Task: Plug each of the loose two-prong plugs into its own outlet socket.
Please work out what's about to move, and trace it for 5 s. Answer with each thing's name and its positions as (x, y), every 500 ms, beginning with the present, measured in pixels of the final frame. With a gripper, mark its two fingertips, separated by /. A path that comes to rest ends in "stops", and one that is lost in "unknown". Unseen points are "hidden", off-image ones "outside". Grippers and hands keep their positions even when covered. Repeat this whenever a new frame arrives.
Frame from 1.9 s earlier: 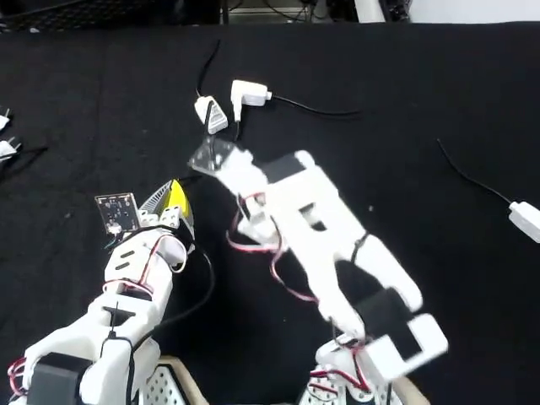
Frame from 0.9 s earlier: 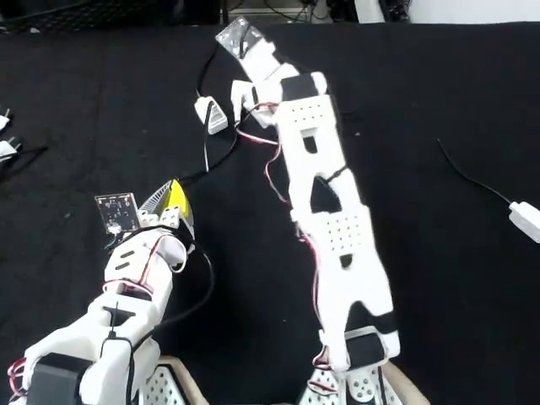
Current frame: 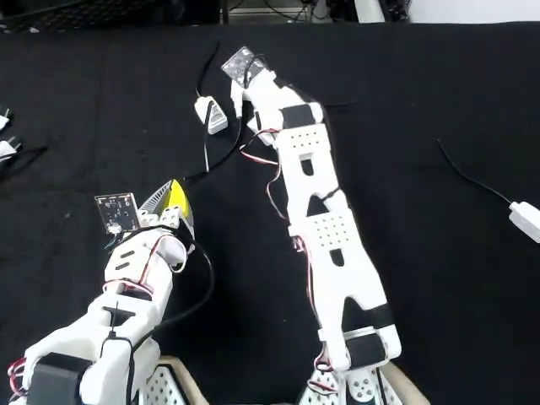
white socket with black cord: (529, 221) (529, 221) (529, 221) (529, 221) hidden hidden hidden hidden (434, 149) (327, 194) (243, 236)
left gripper: (171, 181)/(175, 180) (171, 181)/(175, 180) (171, 181)/(175, 180) (171, 181)/(175, 180) (171, 181)/(175, 180) (171, 181)/(175, 180) (171, 181)/(175, 180) (171, 181)/(175, 180) (165, 180)/(170, 179) (135, 177)/(139, 176) (92, 182)/(96, 180)
right gripper: (268, 112)/(289, 101) (273, 109)/(301, 94) (362, 111)/(393, 100) (473, 144)/(503, 136) (515, 201)/(538, 187) (522, 230)/(538, 212) (505, 213)/(521, 197) (474, 180)/(492, 166) (429, 162)/(446, 149) (325, 208)/(337, 189) (243, 250)/(252, 228)

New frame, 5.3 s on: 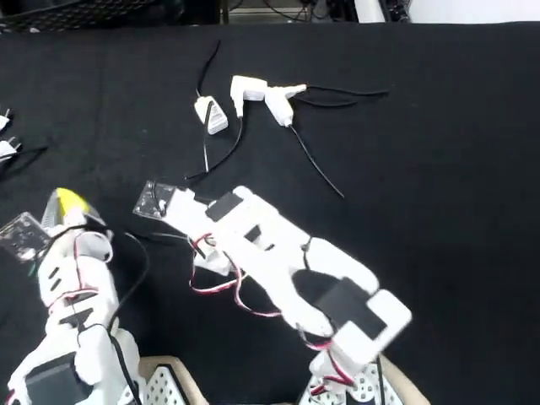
white socket with black cord: (213, 259) (206, 265) (205, 267) (208, 262) (222, 238) (229, 227) (233, 225) stops
white two-prong plug: (3, 152) (3, 152) (3, 152) (3, 152) (3, 152) (3, 152) (3, 152) (3, 152) (3, 152) (6, 153) (16, 160)
left gripper: (54, 191)/(58, 188) (47, 188)/(51, 186) (47, 188)/(51, 186) (47, 188)/(51, 186) (53, 186)/(57, 184) (53, 186)/(57, 184) (52, 199)/(56, 197) (58, 218)/(62, 215) outside outside outside
right gripper: (214, 272)/(224, 251) (207, 278)/(217, 257) (207, 280)/(215, 259) (211, 275)/(218, 253) (226, 249)/(228, 227) (234, 238)/(231, 211) (269, 222)/(277, 208) (277, 229)/(284, 221) stops

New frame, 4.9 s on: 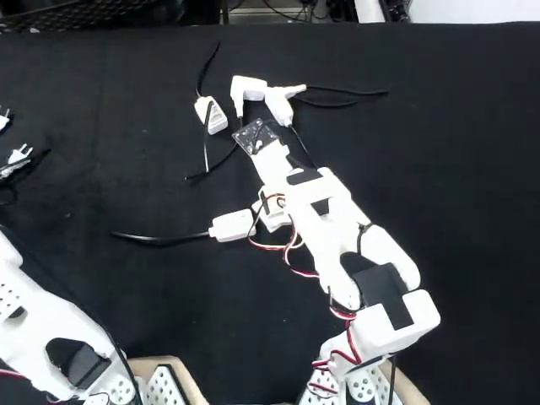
left gripper: outside outside (2, 158)/(21, 175) (3, 155)/(23, 170) (7, 154)/(26, 166) (10, 152)/(29, 163) (10, 152)/(29, 163) (12, 152)/(27, 162) (45, 149)/(59, 159) outside (1, 165)/(13, 173)

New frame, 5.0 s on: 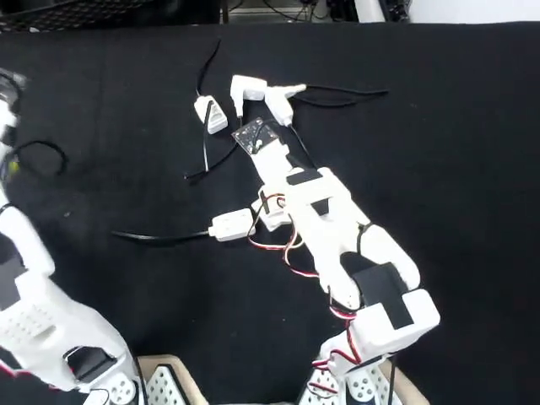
left gripper: (1, 165)/(13, 173) outside outside (111, 217)/(126, 225) (161, 258)/(174, 267) (168, 278)/(179, 290) (161, 279)/(171, 292) (159, 276)/(170, 288) (166, 280)/(176, 292) (162, 270)/(173, 283) (158, 226)/(170, 236)

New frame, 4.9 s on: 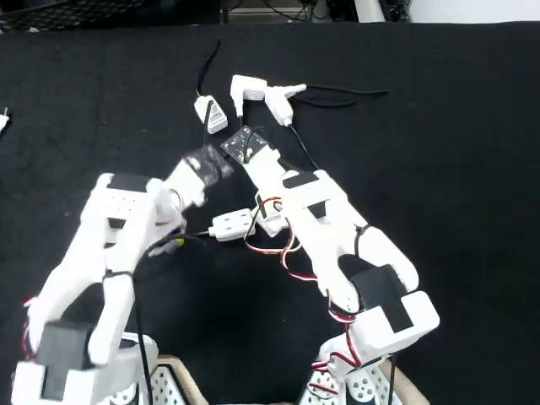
white two-prong plug: hidden hidden (146, 115) (139, 113) (32, 154) (44, 174) (50, 210) hidden hidden hidden (60, 275)
left gripper: (160, 240)/(171, 251) (148, 171)/(165, 175) (135, 109)/(160, 107) (132, 111)/(154, 100) (24, 158)/(39, 140) (30, 172)/(54, 163) (45, 201)/(40, 205) (47, 217)/(33, 225) (47, 228)/(31, 236) (46, 240)/(30, 248) (11, 219)/(17, 217)
right gripper: (276, 232)/(282, 224) (276, 232)/(282, 224) (270, 231)/(276, 224) (249, 218)/(255, 211) (257, 218)/(263, 211) stops

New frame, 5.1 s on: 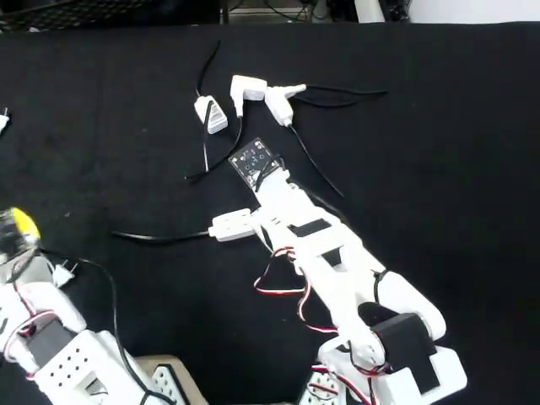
left gripper: (3, 213)/(13, 208) (6, 205)/(0, 202) (0, 211)/(0, 230) (1, 221)/(0, 238) (8, 222)/(4, 235) (23, 211)/(16, 216) (30, 218)/(26, 224) (28, 249)/(39, 265) (35, 263)/(55, 289) (46, 265)/(64, 292) (48, 264)/(63, 284)

